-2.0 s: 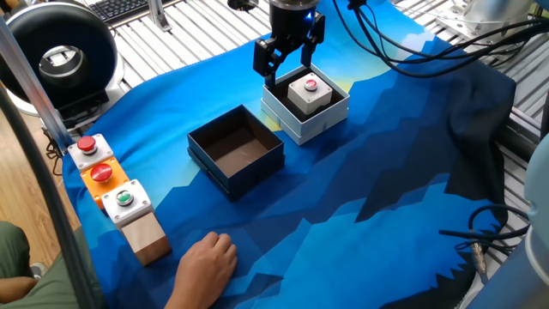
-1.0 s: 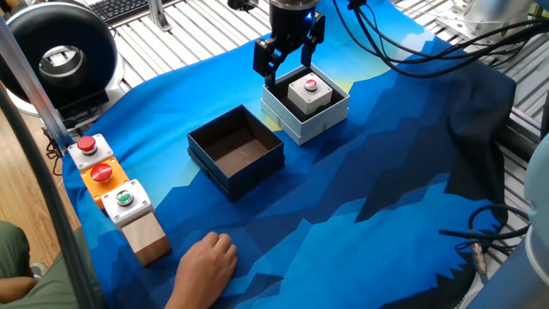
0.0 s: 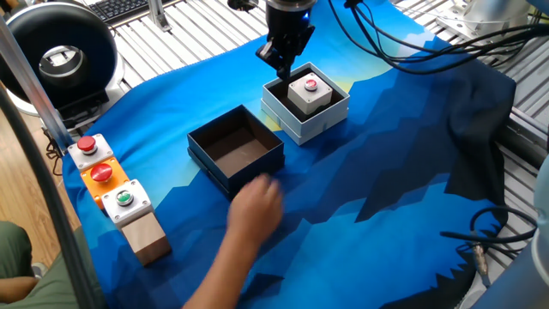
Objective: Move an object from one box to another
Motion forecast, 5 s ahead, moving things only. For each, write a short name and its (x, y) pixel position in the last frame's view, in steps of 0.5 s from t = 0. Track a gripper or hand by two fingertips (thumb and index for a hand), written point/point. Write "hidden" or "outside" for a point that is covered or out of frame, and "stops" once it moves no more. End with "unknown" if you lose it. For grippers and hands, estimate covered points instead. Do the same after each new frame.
human hand: (250, 186)/(263, 174) (285, 136)/(296, 124) (295, 129)/(303, 117) (295, 126)/(303, 115) (296, 127)/(304, 116) (299, 131)/(308, 121) (301, 136)/(310, 125) (298, 133)/(307, 123) stops
gripper: (277, 78)/(278, 77) (278, 78)/(278, 78) (281, 78)/(281, 77) (287, 79)/(287, 78) (293, 75)/(300, 68) (298, 82)/(310, 66) (298, 95)/(311, 76) (301, 106)/(314, 84) (303, 110)/(316, 88) (305, 108)/(318, 85) (302, 107)/(316, 82)

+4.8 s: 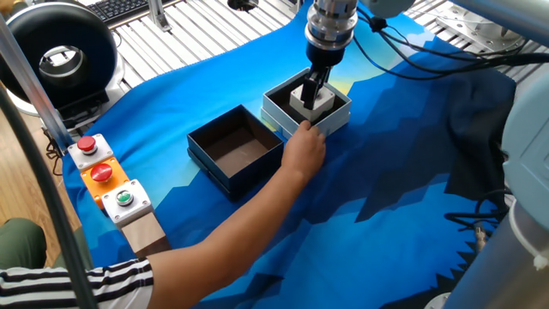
grey switch box with small red button: (311, 104) (312, 104) (312, 105) (312, 105) (313, 104) (312, 99) (293, 91) (262, 99) (240, 121) (233, 136) (234, 145)
human hand: (297, 132)/(306, 121) (300, 133)/(310, 122) (304, 134)/(313, 123) (303, 134)/(313, 123) (302, 135)/(311, 124) (298, 133)/(307, 122) (284, 175)/(296, 164) (247, 226)/(260, 215) stops
gripper: (304, 107)/(317, 83) (301, 108)/(314, 83) (297, 105)/(312, 81) (297, 109)/(312, 86) (298, 107)/(311, 90) (296, 100)/(312, 84) (274, 91)/(293, 75) (239, 101)/(263, 86) (217, 122)/(242, 107) (212, 139)/(235, 123) (215, 149)/(236, 131)

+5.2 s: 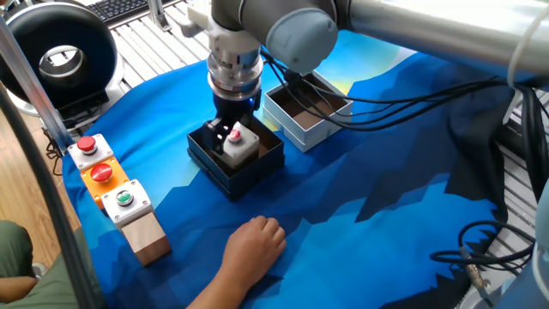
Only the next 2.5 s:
human hand: (248, 227)/(262, 216) (238, 228)/(252, 217) (228, 237)/(241, 227) (222, 243)/(236, 233) stops
gripper: (216, 151)/(238, 131) (216, 157)/(240, 132) (217, 149)/(241, 125) (236, 115)/(248, 107) (282, 83)/(283, 82) (295, 70)/(295, 69)

